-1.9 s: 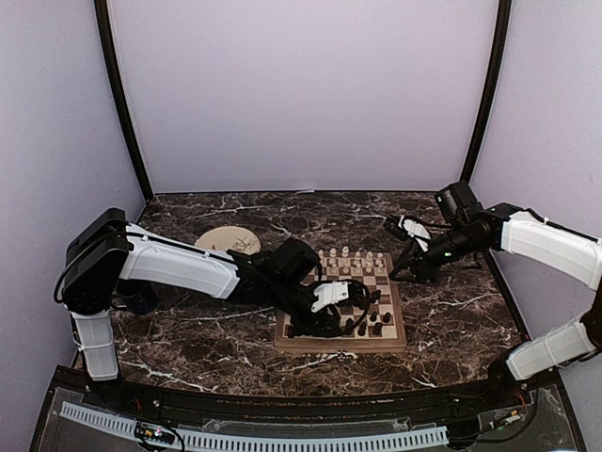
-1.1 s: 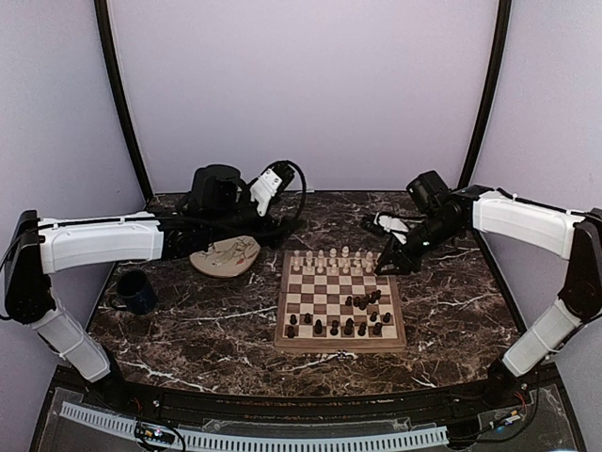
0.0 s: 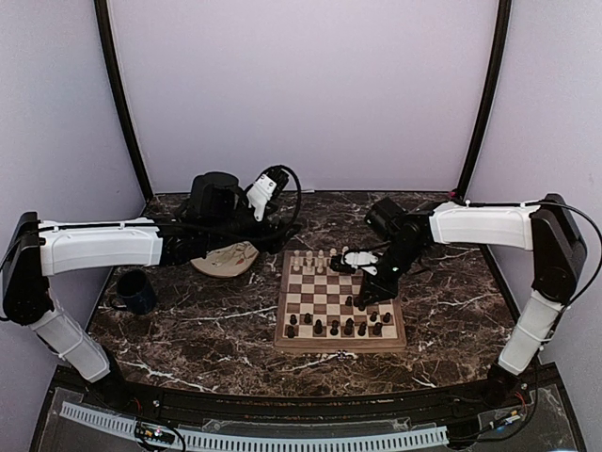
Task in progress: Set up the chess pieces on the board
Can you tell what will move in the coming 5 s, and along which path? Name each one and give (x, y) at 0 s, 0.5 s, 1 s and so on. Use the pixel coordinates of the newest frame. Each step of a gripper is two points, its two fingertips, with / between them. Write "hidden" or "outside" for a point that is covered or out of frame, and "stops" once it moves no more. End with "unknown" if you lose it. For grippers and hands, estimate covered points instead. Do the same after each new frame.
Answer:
black chess knight: (362, 304) (361, 305) (343, 295) (315, 310) (302, 329) stops
black chess pawn: (349, 300) (349, 300) (349, 300) (349, 300) (349, 300) (349, 300) (349, 300) (349, 300) (349, 300) (346, 299) (336, 302)
robot's left gripper: (277, 208)/(300, 227) (277, 208)/(300, 227) (276, 208)/(299, 227) (228, 185)/(257, 193) (217, 176)/(247, 181) (219, 177)/(248, 182) (221, 178)/(250, 183) (224, 180)/(252, 185) (229, 184)/(256, 190) stops
robot's right gripper: (361, 304)/(362, 298) (361, 306)/(362, 302) (348, 288)/(348, 285) (301, 307)/(300, 303) (298, 328)/(298, 325) (302, 331)/(301, 327) (303, 333)/(302, 324) (327, 296)/(328, 285) (345, 300)/(348, 289) (346, 302)/(347, 298) (328, 298)/(329, 294)

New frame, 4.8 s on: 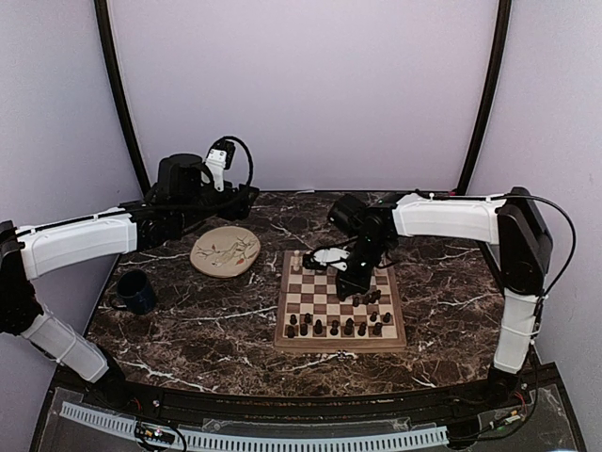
black chess pawn: (342, 297) (325, 311) (321, 318) stops
black chess pawn: (356, 301) (356, 301) (356, 301) (356, 301) (356, 301) (356, 301) (350, 306) (342, 312) (334, 319) stops
robot's right gripper: (340, 297)/(341, 293) (320, 313)/(320, 310) (319, 319)/(319, 315) (318, 322)/(319, 314) (342, 296)/(344, 287) (356, 301)/(358, 293) (347, 301)/(348, 298) (336, 314)/(336, 312) (333, 320)/(333, 317) (333, 320)/(334, 311) (359, 295)/(361, 287)

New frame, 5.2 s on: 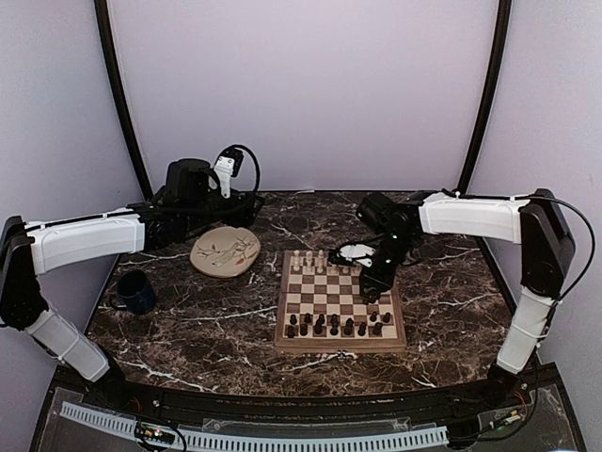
black chess pawn: (366, 299) (366, 299) (359, 303) (351, 307) (346, 317) stops
robot's right gripper: (363, 295)/(366, 287) (364, 298)/(366, 290) (363, 302)/(365, 296) (356, 299)/(356, 296) (343, 318)/(344, 315) (344, 320)/(344, 313) (347, 311)/(348, 303) (369, 296)/(373, 287) (370, 299)/(373, 290) (371, 300)/(374, 292) (372, 300)/(373, 295)

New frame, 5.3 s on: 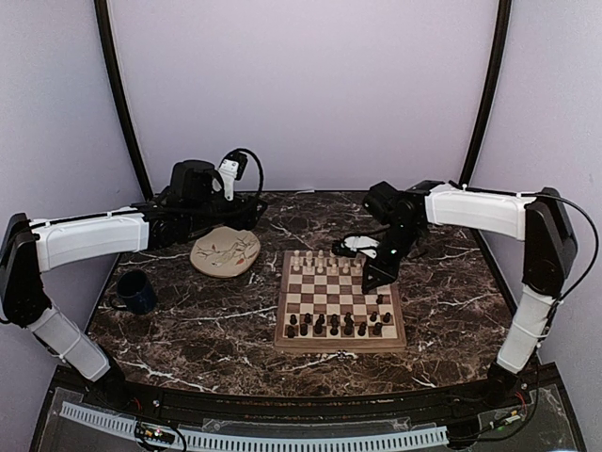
black chess rook: (366, 289) (385, 317) (396, 332) (390, 329) stops
black chess pawn: (379, 299) hidden hidden hidden hidden (379, 299) (379, 299) (375, 303) (367, 308) (361, 314) (361, 317)
robot's right gripper: (365, 288)/(366, 284) (385, 295)/(385, 289) (396, 334)/(396, 329) (389, 329)/(389, 324) (388, 333)/(388, 325) (385, 314)/(386, 302) (382, 302)/(385, 291) (379, 301)/(381, 298) (369, 300)/(370, 297) (362, 314)/(362, 312) (361, 318)/(362, 315)

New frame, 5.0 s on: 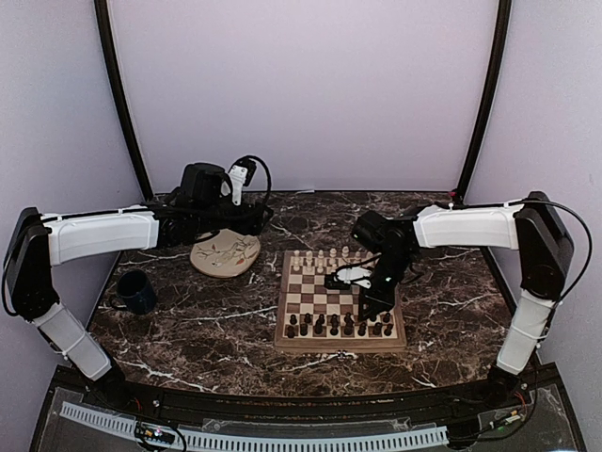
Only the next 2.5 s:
robot's left gripper: (247, 205)/(272, 213) (249, 205)/(274, 213) (247, 205)/(272, 215) (231, 176)/(260, 188) (189, 153)/(230, 165) (183, 166)/(223, 179)
robot's right gripper: (361, 318)/(362, 315) (360, 321)/(361, 314) (372, 295)/(374, 288) (435, 201)/(451, 192) (465, 143)/(500, 142) (463, 161)/(497, 162)

